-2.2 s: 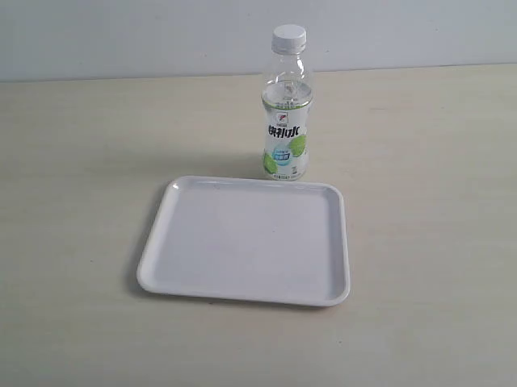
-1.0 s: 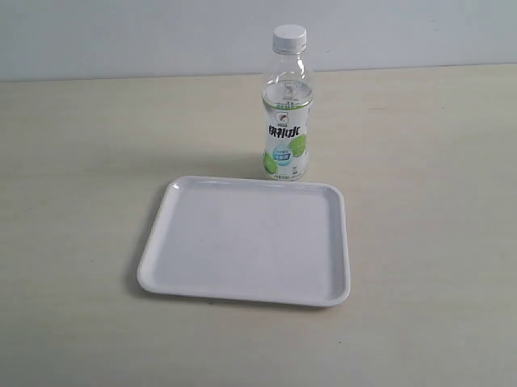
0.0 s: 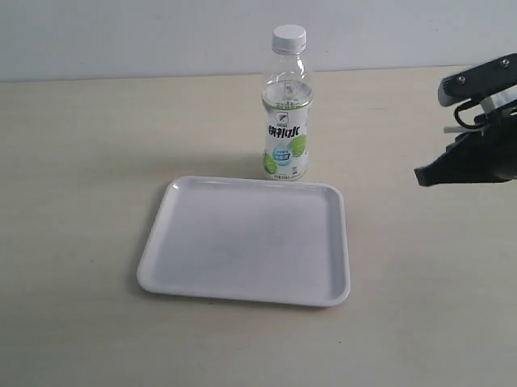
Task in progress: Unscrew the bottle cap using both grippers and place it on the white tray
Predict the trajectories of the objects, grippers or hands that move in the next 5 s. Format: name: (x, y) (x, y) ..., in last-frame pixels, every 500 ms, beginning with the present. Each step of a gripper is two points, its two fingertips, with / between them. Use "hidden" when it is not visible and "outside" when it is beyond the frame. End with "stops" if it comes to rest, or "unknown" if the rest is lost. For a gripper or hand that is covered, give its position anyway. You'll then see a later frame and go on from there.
robot's right gripper: (448, 154)/(448, 154) (426, 88)/(426, 88) (350, 151)/(350, 150) (315, 162)/(347, 136) (308, 163)/(348, 132) (310, 142)/(354, 115) (305, 164)/(346, 136) (299, 161)/(340, 129) (285, 161)/(325, 124) (270, 156)/(308, 121) (258, 150)/(294, 114)

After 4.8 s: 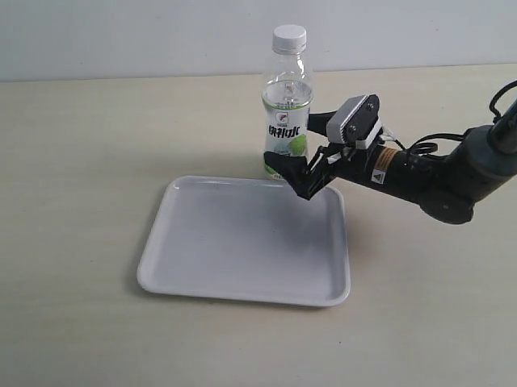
robot's right gripper: (265, 156)/(301, 120) (254, 147)/(290, 114) (258, 149)/(283, 129) stops

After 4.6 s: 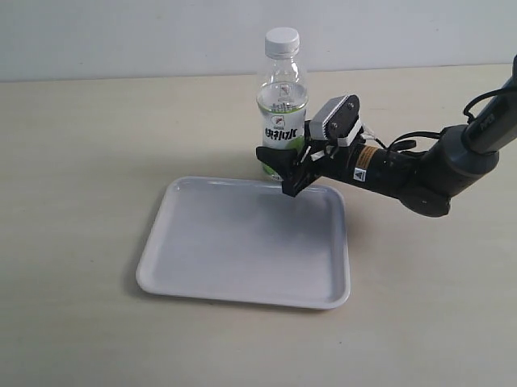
white bottle cap: (282, 40) (281, 41) (280, 41) (279, 41) (279, 41) (277, 41) (266, 51) stops
robot's left gripper: outside outside outside (193, 5)/(193, 6) outside outside (233, 31)/(234, 31) (256, 20)/(266, 57) (257, 33)/(268, 68) (254, 45)/(264, 80) (252, 46)/(263, 81)

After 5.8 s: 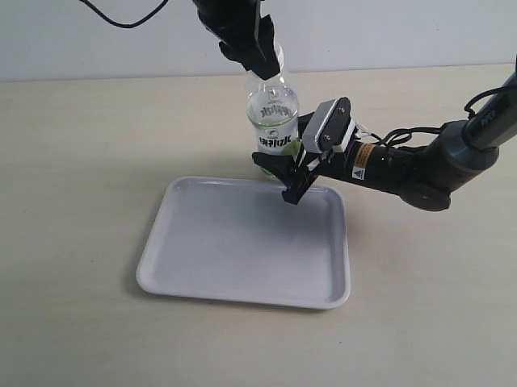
robot's left gripper: (263, 49)/(273, 76) (258, 50)/(282, 67) (255, 52)/(284, 63) (253, 51)/(296, 65) (248, 27)/(283, 53) outside/(269, 39) (269, 10)/(271, 59) (269, 32)/(270, 79) (268, 40)/(270, 75) (264, 42)/(277, 69) (257, 46)/(284, 60)

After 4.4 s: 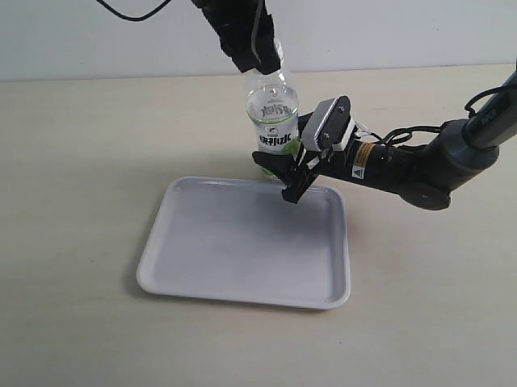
robot's left gripper: (267, 41)/(273, 71) (257, 46)/(284, 61) (256, 43)/(288, 59) (253, 29)/(288, 48) outside/(258, 34) (261, 24)/(257, 67) (264, 40)/(260, 81) (265, 40)/(262, 81) (263, 44)/(265, 76) (258, 44)/(272, 70) (253, 47)/(280, 63)

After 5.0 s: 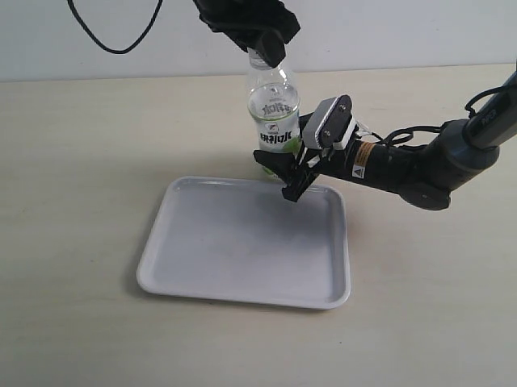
white bottle cap: (265, 45) (266, 22) (249, 20) (231, 18) (228, 18) (227, 23) (225, 59) (229, 143) (236, 214) (250, 230) (247, 243)
robot's left gripper: (253, 47)/(280, 63) (254, 24)/(283, 38) outside/(252, 4) (216, 14)/(236, 41) (216, 19)/(235, 46) (216, 19)/(235, 46) (212, 61)/(226, 89) (208, 155)/(208, 186) (246, 208)/(238, 239) (256, 221)/(247, 251) (252, 238)/(243, 268)

